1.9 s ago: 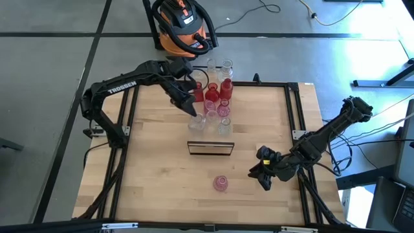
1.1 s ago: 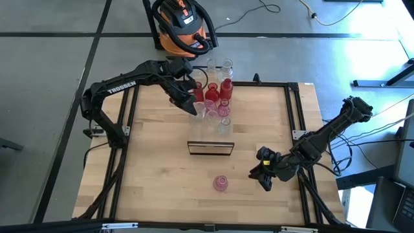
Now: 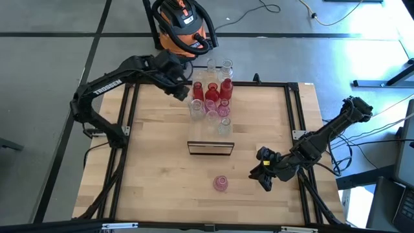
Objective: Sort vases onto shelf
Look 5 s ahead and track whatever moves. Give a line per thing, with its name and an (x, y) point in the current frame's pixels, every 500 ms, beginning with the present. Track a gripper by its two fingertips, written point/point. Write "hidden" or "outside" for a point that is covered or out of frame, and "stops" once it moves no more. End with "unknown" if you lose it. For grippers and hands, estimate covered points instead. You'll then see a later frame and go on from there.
clear glass vase: (197, 110) (197, 110) (197, 110) (198, 112) (198, 115) (197, 118) (197, 121) stops
robot's left gripper: (184, 96)/(186, 97) (193, 95)/(195, 96) (196, 96)/(197, 97) (198, 99)/(200, 100) (197, 104)/(198, 105) (196, 109)/(197, 109) (198, 111)/(199, 112) (199, 112)/(200, 112) (199, 113)/(199, 114) (197, 106)/(198, 107) (177, 116)/(177, 117)

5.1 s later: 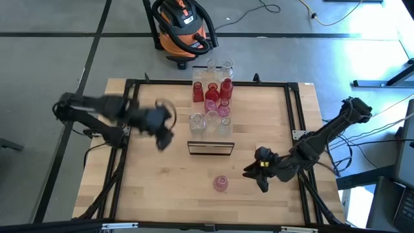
pink glass vase: (221, 183) (221, 183) (209, 184) (198, 185) (190, 185) (193, 184) (196, 181) (198, 178) (190, 180) (186, 160) (183, 134)
robot's left gripper: (174, 130)/(175, 131) (175, 173)/(175, 174) (177, 173)/(177, 173) (175, 179)/(175, 180) (179, 191)/(179, 198) (189, 176)/(192, 185) (196, 172)/(198, 182) (201, 169)/(203, 175) (194, 171)/(195, 176) (176, 160)/(178, 164) (167, 113)/(170, 116)
robot's right gripper: (243, 175)/(244, 171) (236, 184)/(236, 184) (221, 183)/(221, 183) (199, 186)/(199, 186) (200, 189)/(200, 189) (221, 185)/(221, 185) (227, 184)/(227, 184) (230, 185)/(230, 185) (232, 182)/(232, 182) (236, 181)/(236, 181) (246, 163)/(246, 163)

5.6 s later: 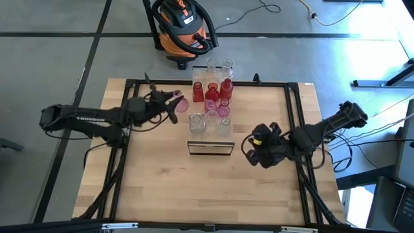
pink glass vase: (180, 102) (184, 105) (189, 107) (194, 107) stops
robot's left gripper: (180, 92)/(183, 96) (188, 94)/(190, 98) (190, 97)/(191, 100) (199, 97)/(199, 100) (201, 97)/(202, 101) (202, 98)/(202, 102) (202, 98)/(202, 102) (201, 96)/(202, 101) (201, 94)/(203, 102) (201, 89)/(203, 97) (178, 70)/(178, 79)
robot's right gripper: (249, 141)/(249, 141) (248, 134)/(248, 134) (247, 134)/(247, 134) (247, 134)/(247, 134) (247, 134)/(247, 134) (248, 134)/(248, 134) (248, 134)/(248, 134) (248, 133)/(248, 133) (248, 133)/(248, 133) (248, 133)/(248, 133) (236, 120)/(236, 120)

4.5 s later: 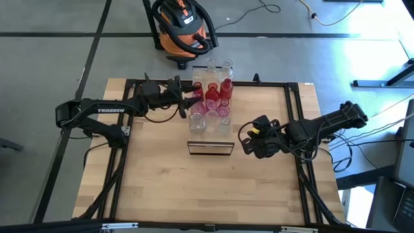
robot's left gripper: (201, 89)/(203, 97) (178, 70)/(178, 79) (149, 67)/(150, 73) (156, 86)/(155, 89) (167, 111)/(167, 113) (168, 132)/(169, 136) (168, 143)/(168, 147) (169, 138)/(169, 142) (169, 132)/(170, 135) stops
robot's right gripper: (248, 133)/(248, 133) (236, 120)/(236, 120) (280, 88)/(280, 88) (295, 87)/(295, 87) (267, 104)/(267, 104) (255, 125)/(255, 125) stops

